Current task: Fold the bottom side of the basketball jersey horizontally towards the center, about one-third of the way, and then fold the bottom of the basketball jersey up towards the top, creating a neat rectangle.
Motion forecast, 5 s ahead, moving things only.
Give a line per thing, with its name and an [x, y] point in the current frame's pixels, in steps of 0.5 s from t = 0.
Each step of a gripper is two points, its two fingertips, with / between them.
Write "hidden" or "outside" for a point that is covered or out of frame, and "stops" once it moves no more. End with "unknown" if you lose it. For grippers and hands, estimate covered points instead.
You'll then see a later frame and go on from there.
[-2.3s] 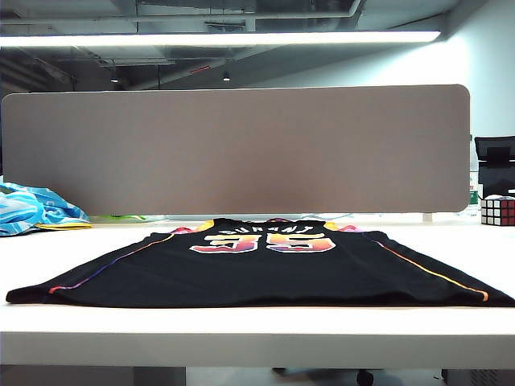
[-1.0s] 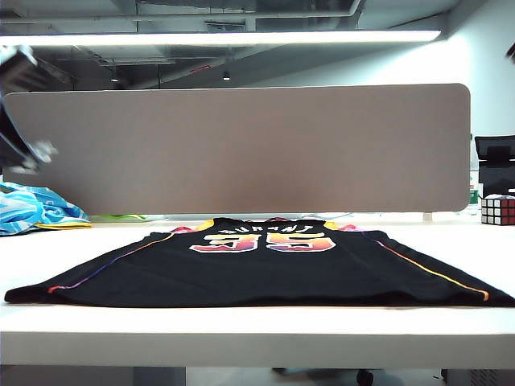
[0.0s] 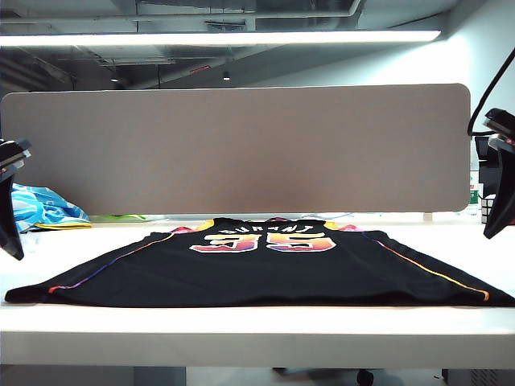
black basketball jersey: [262, 265] [262, 265] [262, 265] [262, 265] [263, 265] [264, 265] [257, 278] [255, 280] [249, 250] [244, 248] [243, 244]
robot's left gripper: outside/[22, 257] outside/[29, 260] [9, 305]/[54, 273] [16, 315]/[59, 281] [32, 318]/[75, 285] [48, 312]/[59, 304] outside/[1, 275] outside [47, 131]/[54, 126] [97, 185]/[103, 183] [121, 204]/[126, 204]
robot's right gripper: [488, 236]/outside [489, 260]/outside [472, 270]/outside [464, 274]/[507, 304] [452, 273]/[494, 304] [471, 296]/[474, 298] [489, 264]/[492, 266] outside [439, 105]/[442, 107] [382, 172]/[384, 173] [392, 187]/[393, 188]

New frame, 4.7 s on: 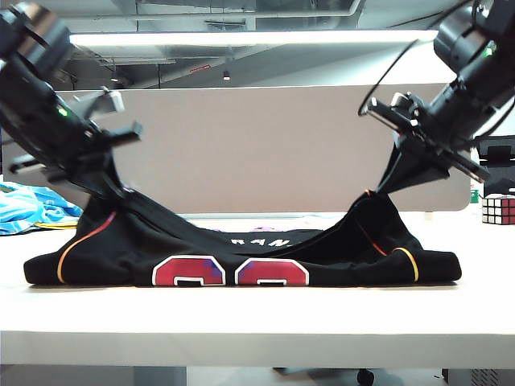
black basketball jersey: [243, 251] [243, 240] [243, 252] [243, 253] [244, 253] [245, 253] [245, 253] [244, 253] stops
robot's left gripper: [116, 196]/[121, 195] [120, 200]/[125, 199] [93, 216]/[122, 213] [17, 274]/[60, 264] [21, 282]/[65, 270] [33, 281]/[76, 266] [33, 277]/[75, 262] [43, 265]/[84, 248] [45, 276]/[86, 259] [74, 281]/[90, 273] [47, 240]/[53, 237]
robot's right gripper: [381, 191]/[383, 192] [391, 171]/[402, 178] [394, 164]/[426, 185] [422, 209]/[464, 235] [415, 232]/[459, 265] [402, 243]/[445, 278] [392, 247]/[433, 279] [392, 247]/[433, 279] [393, 247]/[434, 279] [409, 261]/[433, 278] [435, 250]/[438, 253]

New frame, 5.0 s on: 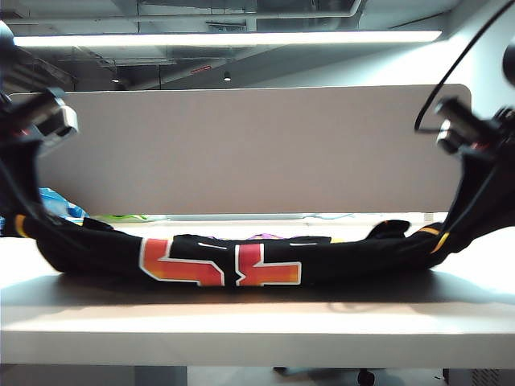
black basketball jersey: [243, 257] [246, 236] [251, 221] [253, 239] [252, 248] stops
robot's left gripper: [42, 235]/[47, 232] [43, 170]/[49, 166] [117, 154]/[121, 152] [130, 186]/[146, 180] [94, 150]/[116, 142] [57, 46]/[60, 44] outside outside outside outside outside
robot's right gripper: [440, 245]/[444, 248] [457, 144]/[461, 147] [378, 154]/[380, 156] [365, 173]/[381, 183] [408, 143]/[436, 160] [470, 38]/[471, 39] outside outside outside outside outside

